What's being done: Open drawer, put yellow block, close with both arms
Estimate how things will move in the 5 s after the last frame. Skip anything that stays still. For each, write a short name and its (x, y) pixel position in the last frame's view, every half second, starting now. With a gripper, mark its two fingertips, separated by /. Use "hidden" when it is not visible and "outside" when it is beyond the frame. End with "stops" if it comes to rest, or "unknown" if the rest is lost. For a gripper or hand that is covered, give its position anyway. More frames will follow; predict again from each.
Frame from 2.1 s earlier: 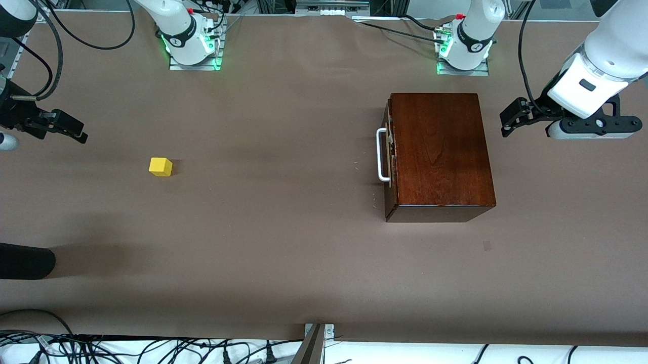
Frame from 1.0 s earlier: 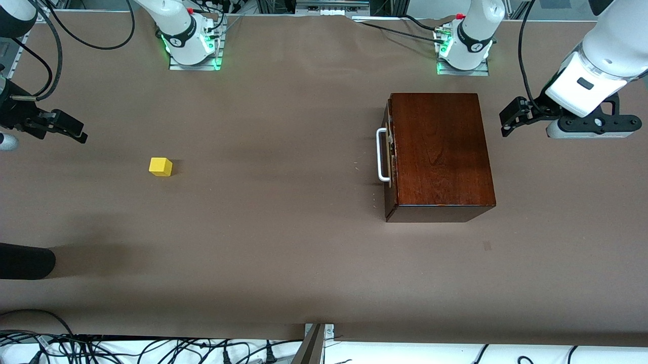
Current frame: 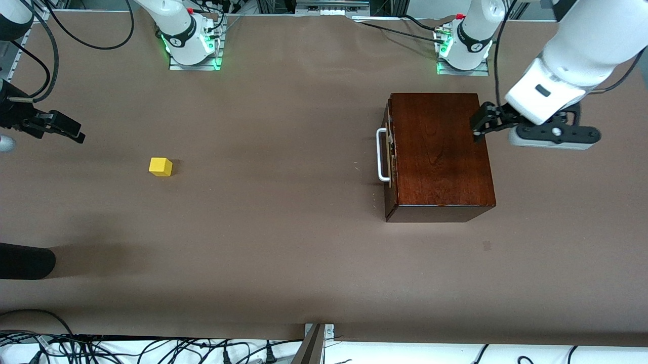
wooden drawer with white handle: (430, 154) (430, 154) (430, 154) (430, 154) (430, 154) (430, 154) (430, 154) (430, 154) (427, 154) (417, 154) (404, 154)
robot's left gripper: (476, 138)/(518, 141) (409, 135)/(448, 140) (356, 125)/(391, 127) (342, 140)/(372, 141) (350, 150)/(379, 151) (356, 158)/(384, 159) (355, 160)/(383, 162) (352, 159)/(379, 160) (347, 160)/(375, 159) (335, 158)/(363, 158) (322, 159)/(350, 158)
robot's right gripper: (44, 135)/(81, 140) (46, 136)/(83, 141) (47, 137)/(84, 141) (48, 137)/(85, 142) (49, 138)/(86, 142) (50, 138)/(87, 143) (51, 139)/(88, 143) (62, 144)/(98, 148) (93, 151)/(124, 154) (118, 154)/(146, 157) (128, 163)/(156, 163)

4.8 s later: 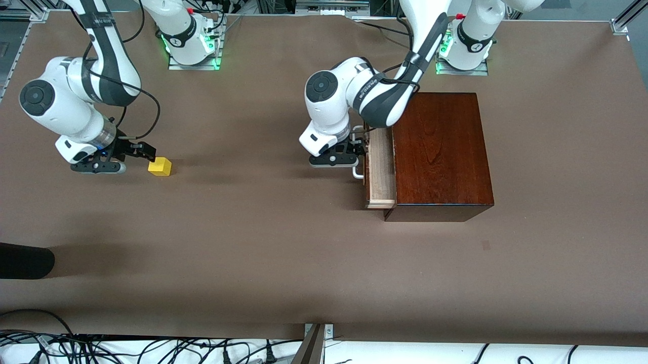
yellow block: (160, 167) (160, 167) (160, 167) (160, 167) (159, 167) (151, 170) (134, 174) (126, 178) (135, 171) (177, 157) (228, 139)
wooden drawer with white handle: (408, 154) (398, 154) (392, 154) (387, 154) (383, 154) stops
robot's left gripper: (326, 158)/(354, 158) (317, 159)/(345, 158) (312, 160)/(340, 158) (306, 160)/(334, 158) (303, 160)/(331, 158) (300, 149)/(328, 147) (301, 131)/(331, 128) (335, 130)/(369, 124) (410, 127)/(448, 124) (481, 126)/(521, 126) (513, 129)/(554, 130)
robot's right gripper: (124, 159)/(152, 159) (136, 167)/(162, 166) (141, 169)/(167, 167) (145, 168)/(169, 166) (151, 169)/(166, 167) (145, 171)/(160, 169) (127, 174)/(144, 172) (117, 179)/(137, 176) (125, 173)/(145, 168) (157, 161)/(178, 154) (223, 141)/(243, 132)

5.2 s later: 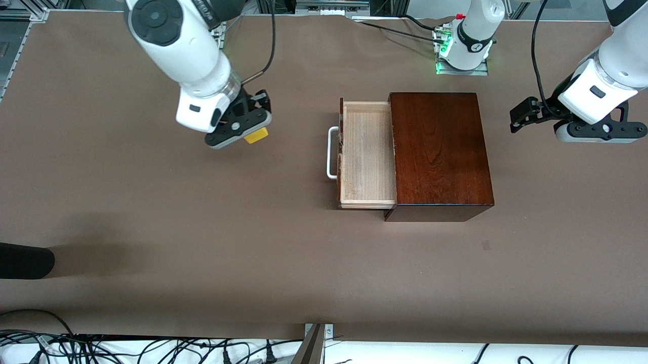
yellow block: (254, 130) (270, 128) (302, 126) (336, 123) (359, 130) (364, 141) stops
robot's left gripper: (513, 128)/(554, 129) (526, 129)/(567, 129) (534, 131)/(575, 130) stops
robot's right gripper: (243, 134)/(262, 124) (262, 129)/(281, 119) (281, 126)/(299, 114) (329, 122)/(344, 108) (351, 139)/(362, 125) (360, 149)/(366, 135) (361, 152)/(365, 137) (360, 151)/(362, 136) (360, 151)/(362, 136) (358, 151)/(360, 137) (357, 154)/(360, 129)

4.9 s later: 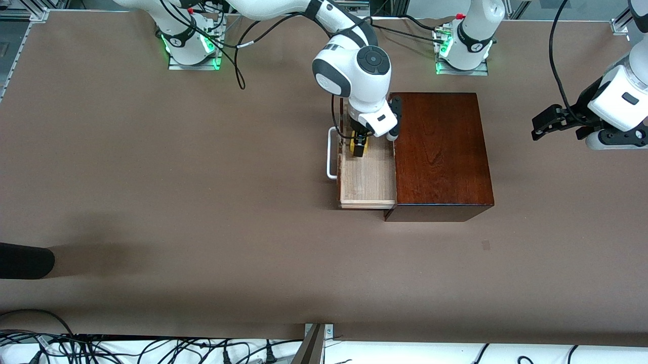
robot's left gripper: (535, 136)/(576, 135) (535, 136)/(576, 135) (535, 136)/(576, 135) (532, 139)/(573, 138) (527, 142)/(568, 142) (519, 141)/(560, 142) (489, 135)/(531, 140) (416, 133)/(455, 138) (353, 128)/(389, 130) (320, 130)/(354, 130) (291, 128)/(321, 125)
robot's right gripper: (357, 154)/(360, 131) (356, 146)/(359, 121) (334, 150)/(342, 123) (298, 164)/(312, 136) (245, 179)/(267, 152) (163, 180)/(198, 160) (113, 169)/(151, 157) (80, 149)/(117, 151) (55, 140)/(93, 145) stops

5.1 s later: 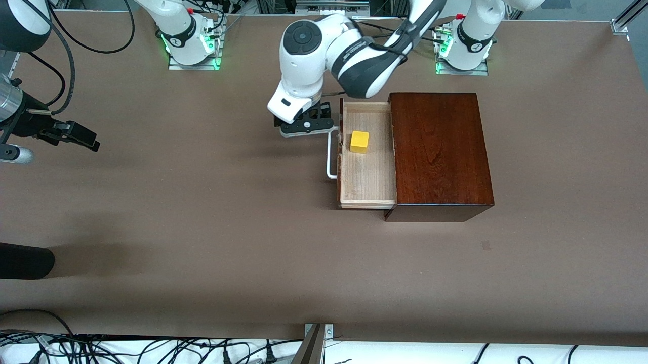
yellow block: (359, 143) (359, 143) (359, 143) (359, 143) (359, 143) (359, 143) (359, 143) (367, 143) (375, 143) hidden hidden
wooden drawer with white handle: (382, 154) (382, 154) (382, 154) (382, 154) (382, 154) (382, 154) (382, 154) (393, 154) (416, 154) (430, 154) (430, 154)
robot's left gripper: (287, 129)/(317, 126) (287, 135)/(304, 131) (294, 145)/(310, 137) (310, 148)/(310, 147) (320, 155)/(320, 155) (319, 157)/(323, 154) (317, 154)/(322, 150) (326, 154)/(326, 154) (353, 156)/(354, 155) (374, 160)/(374, 160) (357, 155)/(372, 148)

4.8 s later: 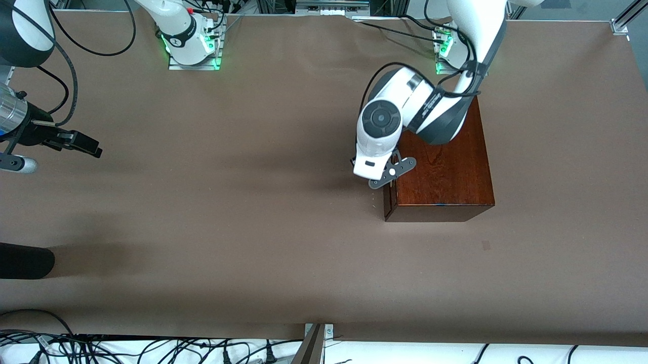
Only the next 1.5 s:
robot's left gripper: (368, 160)/(374, 157) (354, 148)/(382, 138) (412, 134)/(447, 126) (472, 128)/(510, 129)

